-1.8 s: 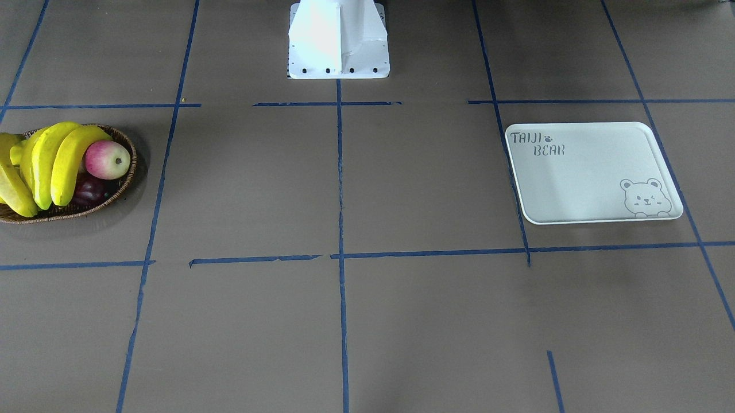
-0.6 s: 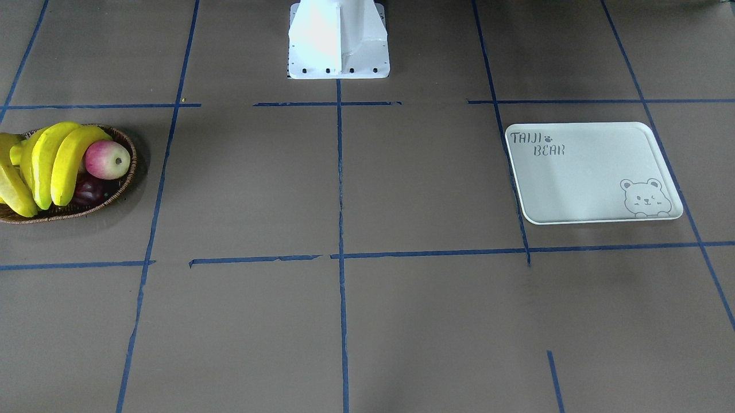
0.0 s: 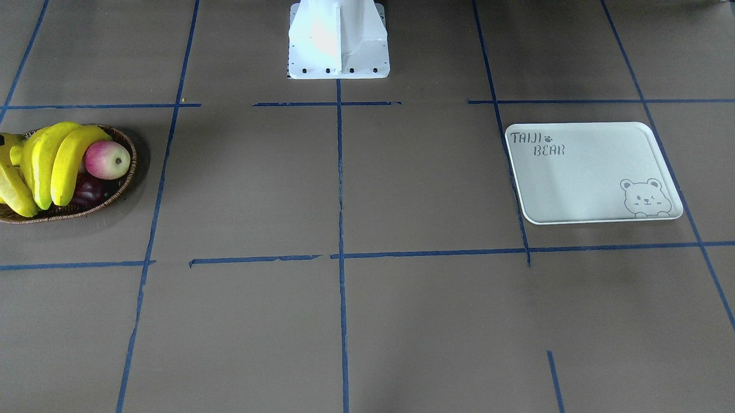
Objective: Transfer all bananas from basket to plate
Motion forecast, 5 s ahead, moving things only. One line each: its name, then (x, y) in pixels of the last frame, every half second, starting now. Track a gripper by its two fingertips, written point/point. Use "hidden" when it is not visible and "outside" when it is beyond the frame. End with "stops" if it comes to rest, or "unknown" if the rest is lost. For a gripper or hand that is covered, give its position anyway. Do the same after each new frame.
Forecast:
ripe yellow banana: (10, 181) (9, 181) (10, 181) (18, 179) (26, 177) (52, 174) (140, 165) (228, 156) (289, 143) (327, 133) (353, 128)
robot's left gripper: outside outside outside outside outside outside outside/(706, 136) (637, 150)/(607, 142) (554, 145)/(528, 146) (470, 146)/(444, 153) (429, 135)/(402, 143)
robot's right gripper: (3, 142)/outside (24, 151)/outside (22, 154)/outside (16, 160)/outside (8, 152)/outside (62, 151)/(45, 160) (158, 142)/(143, 150) (242, 132)/(226, 140) (300, 118)/(285, 125) (336, 106)/(321, 114) (361, 105)/(345, 113)

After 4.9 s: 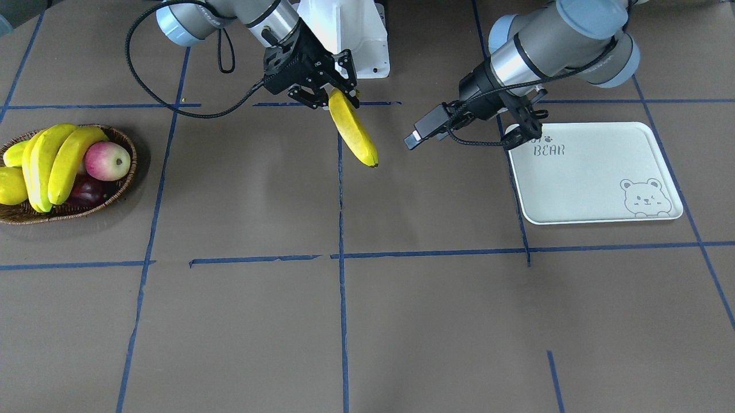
ripe yellow banana: (351, 128) (363, 127) (371, 126) (370, 124) (377, 127) (389, 131) (407, 137) (475, 149) (543, 160) (610, 172) (636, 178)
robot's left gripper: (435, 137)/(409, 145) (402, 129)/(375, 136) (388, 128)/(361, 135) (381, 132)/(356, 138) (369, 136)/(359, 139) (374, 139)/(364, 142) (411, 156)/(403, 160) (487, 178)/(481, 184) (553, 178)/(546, 184) (618, 188)/(612, 195) (657, 195)/(652, 203)
robot's right gripper: (358, 106)/(343, 114) (372, 101)/(356, 109) (379, 101)/(364, 109) (381, 99)/(365, 107) (383, 96)/(362, 107) (387, 85)/(351, 105) (351, 94)/(315, 111) (287, 124)/(247, 130) (216, 120)/(171, 124) (124, 126)/(74, 136) (86, 122)/(35, 134)

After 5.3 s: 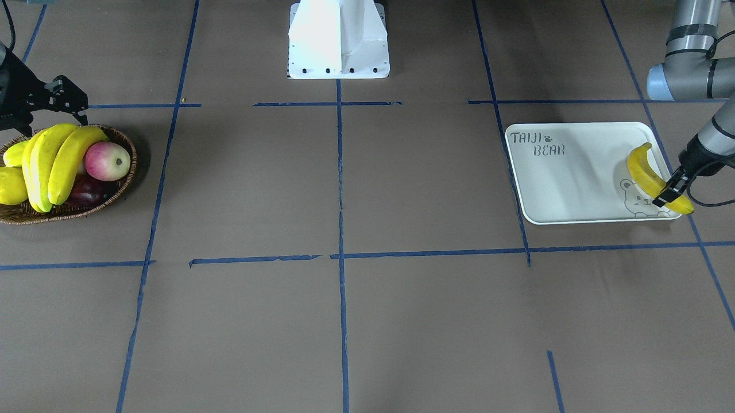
robot's left gripper: (661, 197)/(656, 204) (664, 187)/(653, 200) (676, 177)/(662, 192) (673, 176)/(658, 188) (672, 176)/(657, 188) stops
robot's right gripper: (85, 122)/(34, 133) (82, 121)/(31, 132) (51, 116)/outside (37, 118)/outside (68, 130)/(24, 132) (82, 130)/(44, 131) (90, 130)/(53, 130) (95, 135)/(59, 134) (100, 140)/(66, 139) (92, 145)/(60, 143) (86, 146)/(65, 145)

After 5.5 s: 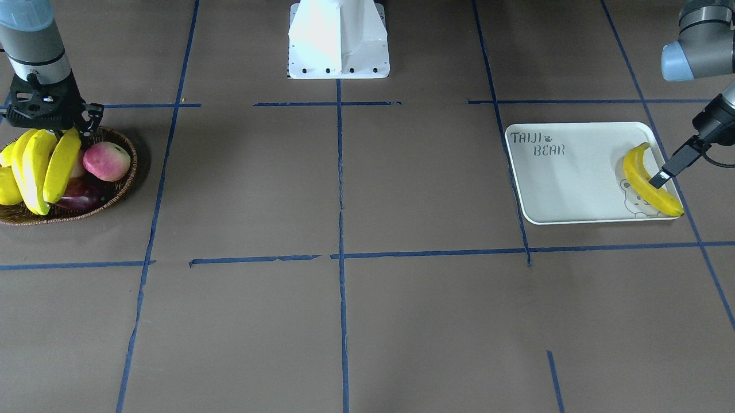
yellow banana: (62, 163) (78, 143) (139, 140) (207, 147) (272, 161) (308, 151) (343, 140) (364, 134) (370, 132) (372, 130) (382, 132)
robot's left gripper: (668, 173)/(653, 186) (662, 173)/(646, 185) (628, 176)/(609, 181) (579, 184)/(556, 179) (523, 179)/(501, 176) (448, 161)/(425, 159) (404, 148)/(378, 143) (392, 141)/(364, 137) (375, 134)/(348, 130) (362, 134)/(350, 132) (365, 137)/(355, 136)
robot's right gripper: (84, 142)/(64, 141) (95, 119)/(75, 119) (153, 107)/(134, 111) (222, 118)/(206, 126) (283, 131)/(271, 140) (335, 119)/(323, 129) (361, 105)/(349, 115) (376, 101)/(363, 111) (379, 98)/(366, 108) (380, 96)/(367, 106) (385, 88)/(361, 107)

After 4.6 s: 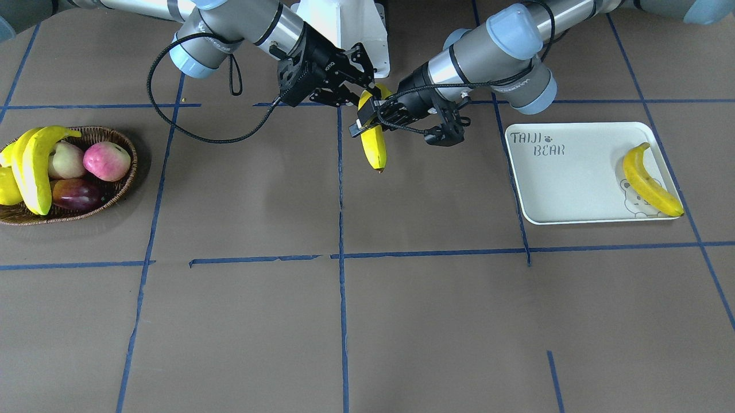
yellow banana: (372, 130) (385, 133) (400, 137) (478, 163) (540, 174) (592, 178) (638, 182) (631, 187) stops
robot's left gripper: (363, 134)/(352, 133) (366, 137)/(356, 137) (391, 150)/(382, 151) (465, 180)/(459, 183) (556, 190)/(550, 194) (620, 188)/(613, 193) (640, 194)/(633, 200) (656, 184)/(633, 199) (635, 171)/(609, 179) (594, 157)/(565, 159) (590, 156)/(562, 158)
robot's right gripper: (380, 95)/(367, 106) (386, 84)/(357, 108) (373, 82)/(340, 107) (338, 108)/(300, 121) (290, 142)/(248, 148) (250, 137)/(205, 143) (241, 131)/(196, 137) (238, 128)/(193, 135) (199, 120)/(153, 127) (143, 115)/(98, 124) (102, 117)/(56, 126)

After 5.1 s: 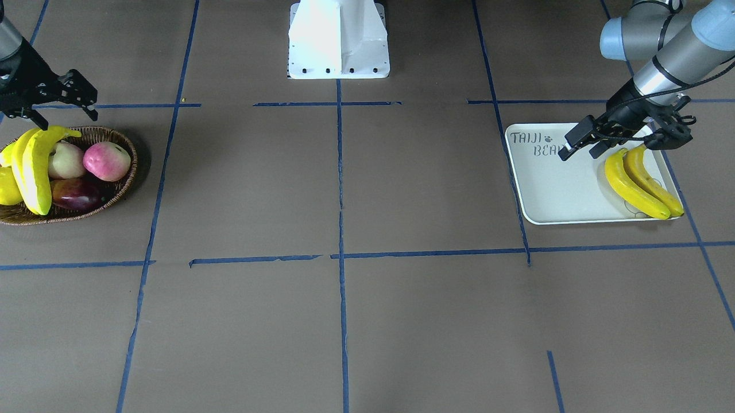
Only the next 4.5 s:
yellow banana: (38, 166) (38, 166) (38, 166) (40, 168) (43, 169) (45, 170) (48, 170) (51, 171) (65, 165) (83, 157)
robot's left gripper: (590, 156)/(562, 158) (590, 156)/(561, 157) (590, 156)/(561, 157) (590, 155)/(561, 156) (589, 154)/(560, 155) (589, 154)/(560, 155) (589, 154)/(561, 155) (590, 154)/(561, 155) (587, 154)/(558, 154) (556, 157)/(525, 152)
robot's right gripper: (96, 118)/(51, 127) (65, 129)/(23, 137) (57, 138)/(21, 143) (54, 142)/(21, 146) (59, 143)/(27, 147) (67, 145)/(40, 149) (68, 146)/(47, 149) (69, 147)/(48, 150) (69, 140)/(53, 143) (98, 132)/(83, 139)

